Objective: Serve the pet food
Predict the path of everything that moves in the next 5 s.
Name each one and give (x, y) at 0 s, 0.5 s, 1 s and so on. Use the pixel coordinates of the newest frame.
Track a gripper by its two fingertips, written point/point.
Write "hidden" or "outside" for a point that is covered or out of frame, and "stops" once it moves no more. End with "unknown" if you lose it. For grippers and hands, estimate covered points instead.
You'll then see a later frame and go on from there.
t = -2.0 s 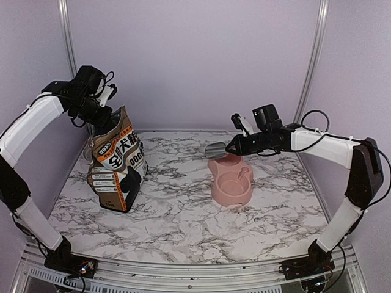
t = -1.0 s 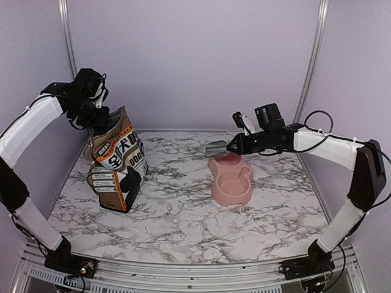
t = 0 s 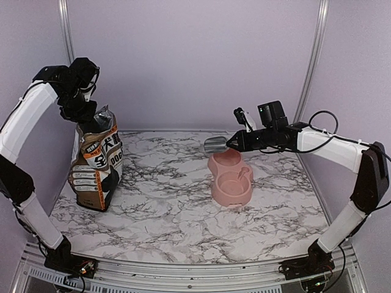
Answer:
brown dog food bag: (97, 161) (97, 161) (105, 166) (108, 169) (88, 169) (114, 178) (122, 179) (128, 182) (129, 183) (132, 183) (137, 181)
metal scoop: (218, 145) (219, 145) (221, 149) (224, 154) (223, 153) (226, 154) (222, 163) (194, 173) (180, 178) (173, 182) (173, 183)
robot's left gripper: (84, 120)/(84, 120) (82, 121)/(82, 121) (109, 125)/(109, 125) (84, 125)/(84, 125) (82, 127)/(82, 127) (136, 153)/(136, 153) (152, 161)/(152, 161) (165, 168)/(165, 168) (167, 169)/(167, 169) (169, 165)/(169, 165) (170, 158)/(170, 158)
robot's right gripper: (228, 144)/(229, 144) (229, 145)/(231, 145) (235, 143)/(237, 143) (233, 153)/(235, 153) (233, 152)/(235, 152) (236, 153)/(238, 153) (234, 161)/(235, 161) (209, 170)/(210, 171) (188, 178)/(190, 178) (187, 184)/(188, 184) (187, 182)/(189, 182)

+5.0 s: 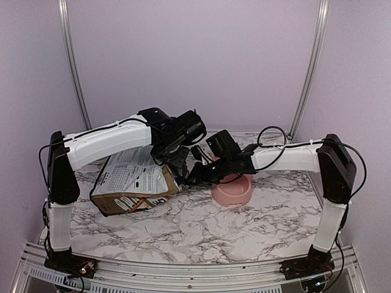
brown dog food bag: (137, 181) (136, 182) (133, 182) (131, 182) (128, 183) (126, 183) (124, 185) (122, 188) stops
metal scoop: (173, 183) (172, 182) (166, 181) (157, 180) (151, 183) (150, 183) (145, 185) (146, 187) (154, 184) (161, 181) (166, 180)
robot's left gripper: (170, 158)/(170, 158) (170, 159)/(170, 159) (167, 157)/(167, 157) (161, 155)/(161, 155) (160, 157)/(160, 157) (158, 157)/(158, 157) (155, 159)/(155, 159) (152, 164)/(152, 164) stops
robot's right gripper: (187, 182)/(189, 182) (187, 181)/(189, 181) (180, 179)/(182, 179) (171, 178)/(172, 178) (164, 181)/(166, 181) (161, 181)/(163, 181) (156, 183)/(158, 183) (159, 187)/(161, 187) (169, 179)/(170, 180) (175, 175)/(177, 175) (181, 174)/(182, 175)

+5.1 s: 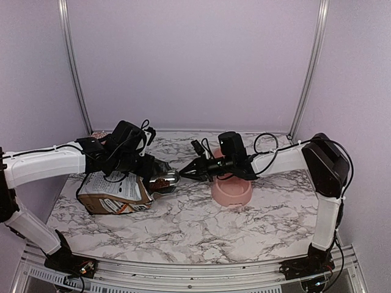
metal scoop: (166, 180) (167, 177) (171, 175) (174, 173) (173, 170) (178, 163) (193, 149) (209, 135) (227, 128) (242, 131) (246, 142)
robot's right gripper: (181, 173)/(182, 174) (183, 171)/(184, 172) (185, 168)/(186, 169) (189, 167)/(190, 168) (188, 164)/(188, 165) (191, 161)/(191, 162) (201, 150)/(201, 152) (218, 136)/(218, 138) (245, 124)/(245, 125) (257, 129)/(257, 131) (259, 140)/(259, 142)

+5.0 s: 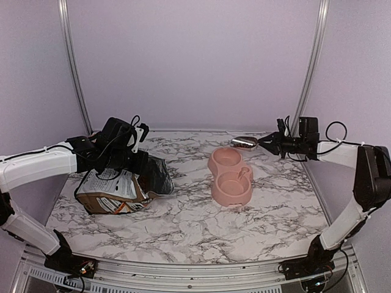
metal scoop: (246, 143) (241, 156) (239, 155) (239, 154) (235, 152) (232, 149) (231, 145) (226, 143) (206, 152) (181, 166) (170, 175)
robot's left gripper: (146, 161)/(146, 161) (146, 161)/(146, 161) (145, 160)/(145, 160) (144, 158)/(144, 158) (146, 161)/(146, 161) (149, 162)/(149, 162) (152, 164)/(152, 164) stops
robot's right gripper: (258, 141)/(259, 143) (251, 153)/(252, 154) (248, 154)/(250, 155) (247, 153)/(249, 154) (242, 149)/(244, 150) (237, 145)/(239, 146) (237, 143)/(239, 143) (235, 140)/(237, 141) (219, 147)/(221, 147) (192, 165)/(193, 165) (180, 168)/(182, 168)

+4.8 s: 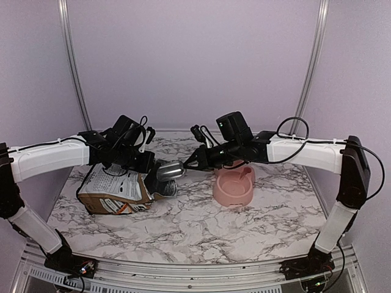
metal scoop: (173, 170) (164, 183) (157, 186) (154, 187) (154, 187) (155, 186) (159, 184) (164, 178) (167, 176) (162, 179) (150, 188)
robot's right gripper: (184, 167)/(186, 167) (175, 179)/(177, 179) (167, 184)/(169, 184) (165, 184)/(167, 184) (163, 185)/(165, 185) (166, 187)/(167, 187) (169, 182)/(170, 182) (175, 173)/(177, 174) (180, 173)/(181, 174) (174, 174)/(175, 175) (161, 186)/(163, 186)

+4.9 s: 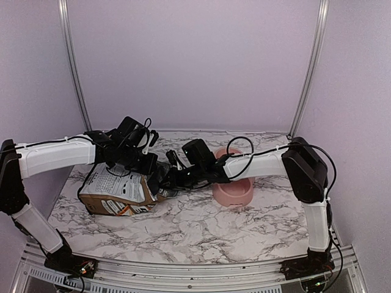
metal scoop: (150, 188) (150, 188) (151, 188) (155, 183) (158, 180) (160, 178) (162, 175) (169, 176) (176, 175) (193, 165) (212, 153)
robot's left gripper: (155, 168)/(155, 168) (155, 168)/(155, 168) (155, 168)/(155, 168) (154, 167)/(154, 167) (154, 166)/(154, 166) (154, 166)/(154, 166) (153, 165)/(153, 165) (152, 165)/(152, 165) stops
robot's right gripper: (161, 186)/(163, 186) (161, 187)/(163, 188) (163, 187)/(165, 187) (166, 181)/(167, 181) (170, 178)/(171, 179) (170, 175)/(172, 176) (175, 174)/(176, 175) (182, 173)/(183, 174) (191, 173)/(192, 174) (204, 162)/(204, 164) (221, 152)/(222, 153)

